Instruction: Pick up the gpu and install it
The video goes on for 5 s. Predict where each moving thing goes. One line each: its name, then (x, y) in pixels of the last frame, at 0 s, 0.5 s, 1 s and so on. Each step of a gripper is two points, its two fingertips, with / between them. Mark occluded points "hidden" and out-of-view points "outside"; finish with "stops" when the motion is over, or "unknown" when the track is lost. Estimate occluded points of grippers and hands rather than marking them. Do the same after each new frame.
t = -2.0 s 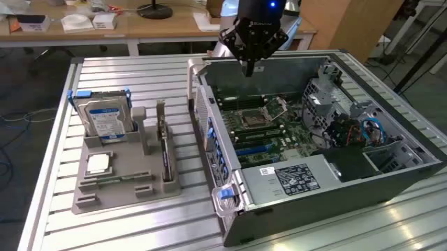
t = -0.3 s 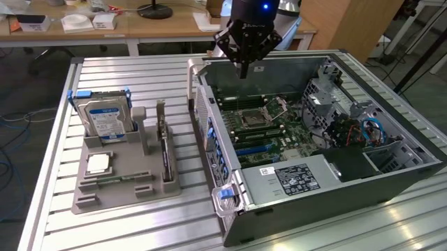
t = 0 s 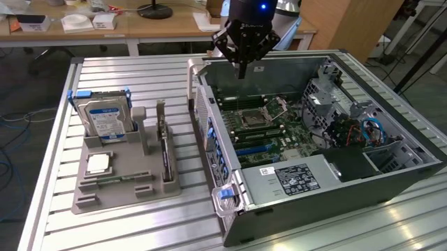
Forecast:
gripper: (239, 77)/(239, 77) (236, 77)/(236, 77) (234, 77)/(233, 77) (232, 78)/(231, 78) (230, 78)/(229, 78) (228, 78)/(228, 78) (227, 78)/(226, 78) (225, 78)/(225, 78) (224, 79)/(224, 79) stops

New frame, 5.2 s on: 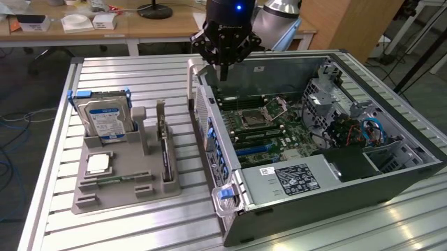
gripper: (221, 79)/(221, 79) (220, 79)/(220, 79) (219, 79)/(219, 79) (218, 80)/(217, 80) (217, 80)/(217, 80) (216, 80)/(216, 80) (215, 80)/(215, 80) (214, 80)/(214, 80) stops

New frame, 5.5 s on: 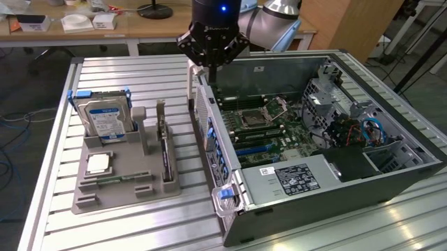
gripper: (210, 81)/(210, 81) (209, 81)/(209, 81) (208, 81)/(208, 81) (207, 81)/(207, 81) (206, 81)/(206, 81) (205, 81)/(205, 81) (204, 82)/(203, 82) (202, 82)/(202, 82) (199, 82)/(199, 82) (195, 83)/(195, 83) (191, 83)/(191, 83)

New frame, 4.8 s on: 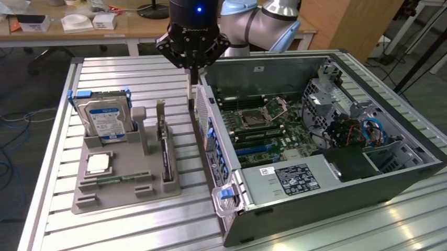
gripper: (193, 83)/(193, 83) (189, 83)/(189, 83) (185, 84)/(185, 84) (182, 84)/(181, 84) (181, 84)/(181, 84) (181, 84)/(181, 84) (181, 84)/(181, 84) (181, 84)/(181, 84) (178, 85)/(178, 85) (173, 85)/(172, 85) (165, 88)/(164, 88)

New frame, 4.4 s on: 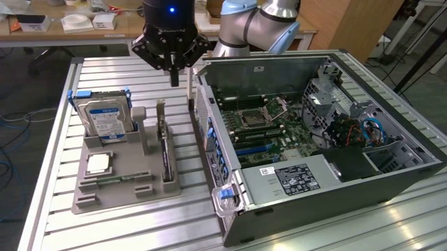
gripper: (174, 85)/(174, 85) (166, 87)/(166, 87) (163, 90)/(162, 90) (162, 90)/(162, 90) (162, 90)/(162, 90) (162, 90)/(162, 90) (164, 90)/(160, 91) (169, 89)/(155, 91) (172, 89)/(152, 91) stops

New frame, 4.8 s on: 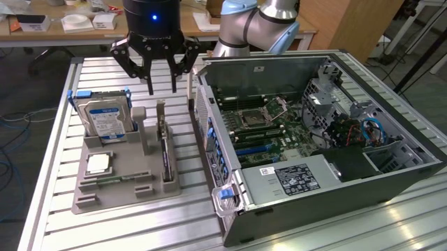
gripper: (173, 91)/(152, 93) (173, 93)/(152, 95) (173, 93)/(152, 95) (173, 93)/(152, 96) (173, 94)/(152, 96) (173, 95)/(153, 97) (173, 96)/(153, 98) (173, 97)/(153, 99) stops

